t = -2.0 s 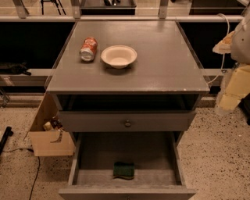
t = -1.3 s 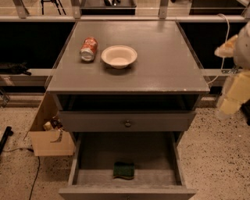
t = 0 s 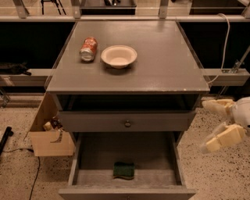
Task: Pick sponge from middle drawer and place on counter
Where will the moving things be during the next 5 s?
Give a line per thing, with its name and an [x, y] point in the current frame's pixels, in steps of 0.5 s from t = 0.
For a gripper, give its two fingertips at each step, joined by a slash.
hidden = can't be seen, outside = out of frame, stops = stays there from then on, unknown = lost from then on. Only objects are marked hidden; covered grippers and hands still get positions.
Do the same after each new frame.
robot gripper with yellow fingers: [202, 150]/[202, 104] [184, 146]/[186, 104] [178, 145]/[181, 104] [175, 152]/[182, 113] [165, 165]/[182, 130] [160, 166]/[179, 132] [160, 167]/[178, 133] [152, 171]/[170, 140] [145, 174]/[162, 145] [138, 175]/[157, 149] [136, 176]/[155, 151]

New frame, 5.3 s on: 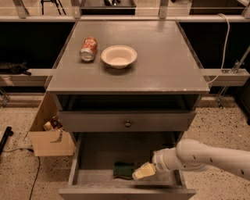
robot gripper with yellow fingers: [134, 177]/[153, 153] [125, 178]/[144, 156] [124, 182]/[143, 159] [125, 186]/[146, 161] [122, 180]/[142, 158] [122, 177]/[140, 156] [125, 179]/[144, 158] [127, 181]/[146, 160] [119, 175]/[137, 156] stops

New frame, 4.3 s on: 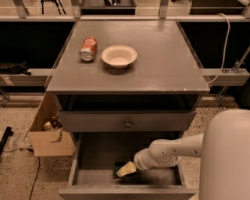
robot gripper with yellow fingers: [118, 174]/[136, 155] [119, 174]/[137, 154] [119, 176]/[137, 155] [118, 179]/[136, 157] [116, 179]/[135, 158] [115, 180]/[135, 159] [114, 180]/[137, 158] [114, 178]/[136, 158] [116, 176]/[133, 160] [116, 174]/[130, 162] [117, 173]/[129, 163]

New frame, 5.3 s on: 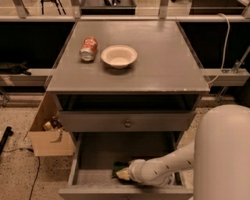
green and yellow sponge: [123, 171] [126, 169] [129, 165] [134, 158] [139, 151] [146, 148] [159, 141] [172, 133] [182, 127] [189, 114] [208, 95]
robot gripper with yellow fingers: [117, 173]/[128, 164] [120, 171]/[131, 162] [123, 167]/[134, 158] [130, 160]/[141, 151] [135, 153]/[146, 144] [142, 150]/[154, 141] [155, 143]/[168, 134] [169, 135]/[180, 127] [182, 125]/[187, 121] [190, 111]/[195, 107] [209, 91]/[215, 86]

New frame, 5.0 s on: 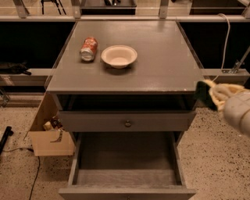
green and yellow sponge: [208, 95] [226, 87] [231, 83] [214, 70] [203, 63] [196, 60] [191, 57] [172, 51] [163, 52] [160, 54] [155, 58]
robot gripper with yellow fingers: [209, 91]/[215, 86] [229, 83]/[235, 78] [235, 79]/[242, 73] [218, 65]/[225, 60] [204, 59]/[211, 53] [197, 56]/[203, 50] [193, 52]/[198, 46] [173, 45]/[178, 40] [165, 45]/[171, 40] [164, 46]/[169, 43] [160, 49]/[165, 46]

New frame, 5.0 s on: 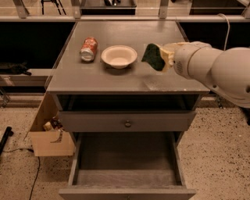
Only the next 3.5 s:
green and yellow sponge: [155, 58] [150, 61] [151, 63] [153, 64] [156, 68] [155, 69] [154, 70] [155, 75]
robot gripper with yellow fingers: [160, 49]/[165, 46] [155, 54]/[160, 51] [156, 56]/[161, 53] [159, 57]/[163, 55] [161, 60]/[166, 58] [161, 60]/[166, 58] [161, 61]/[167, 58] [151, 64]/[175, 58]

